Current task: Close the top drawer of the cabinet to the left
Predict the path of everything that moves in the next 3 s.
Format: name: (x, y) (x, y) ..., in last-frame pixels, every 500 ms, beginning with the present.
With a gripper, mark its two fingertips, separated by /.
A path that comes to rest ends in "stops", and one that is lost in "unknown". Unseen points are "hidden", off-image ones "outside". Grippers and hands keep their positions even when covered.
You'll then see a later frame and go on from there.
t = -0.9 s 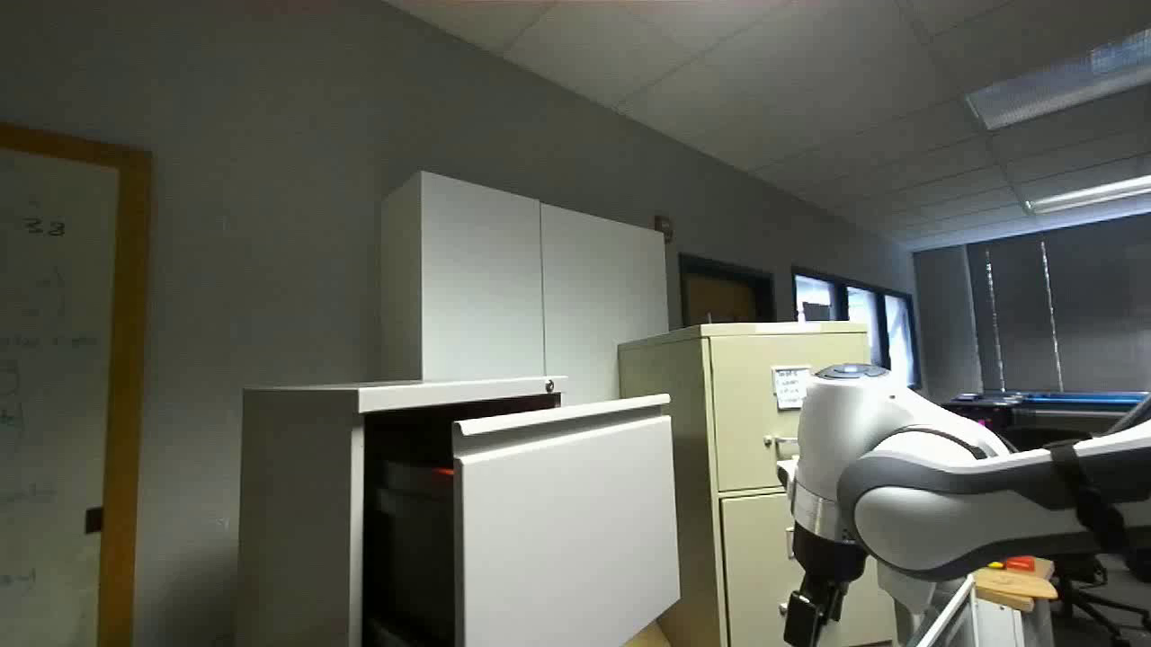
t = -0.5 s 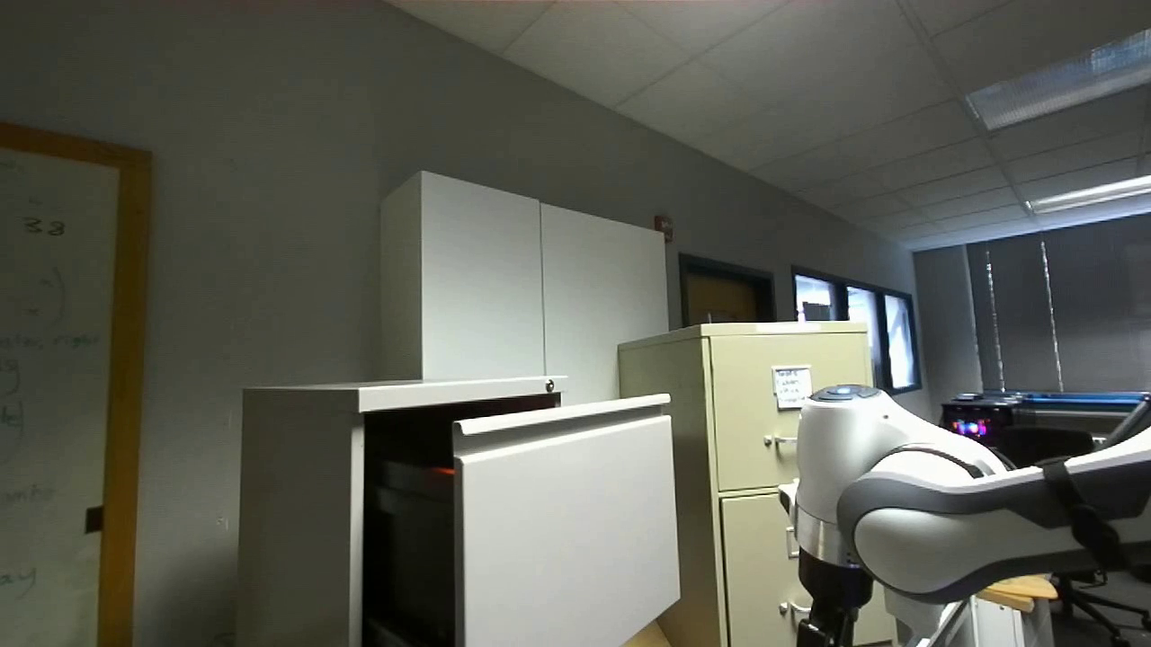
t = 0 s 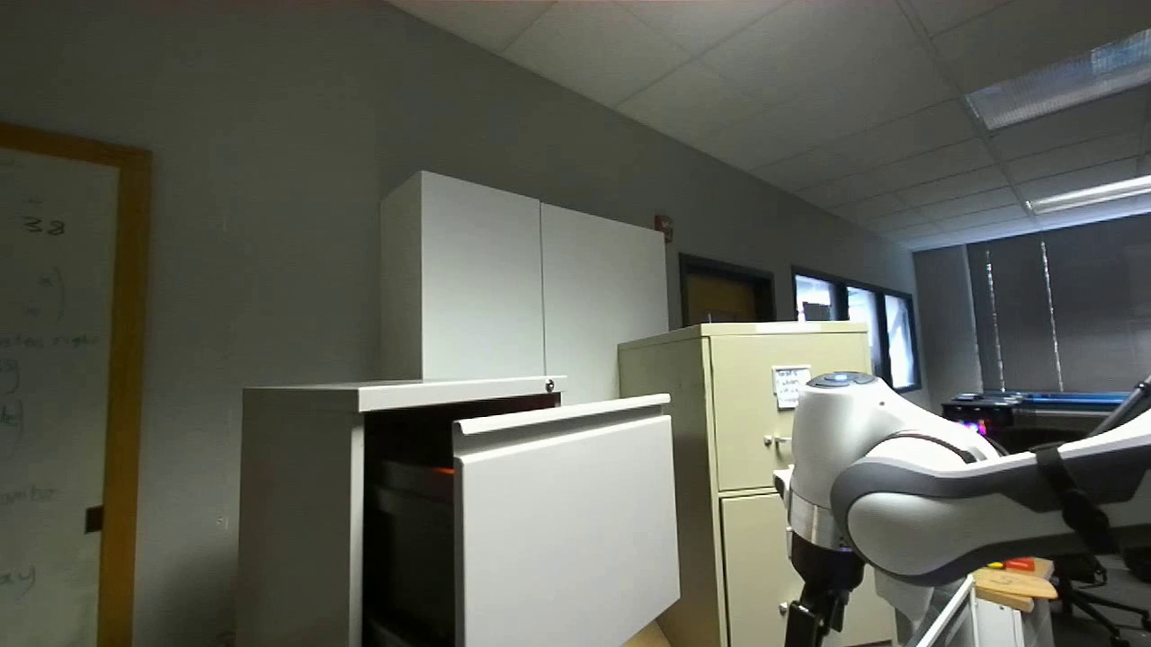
white cabinet drawer: (532, 525) (532, 525) (532, 525) (529, 525) (520, 524) (506, 523) (490, 520)
gripper: (833, 627)/outside (776, 562)/(744, 602) (687, 479)/(657, 498) (608, 437)/(606, 438) (570, 424)/(570, 424) (545, 425)/(544, 425) (519, 424)/(518, 424)

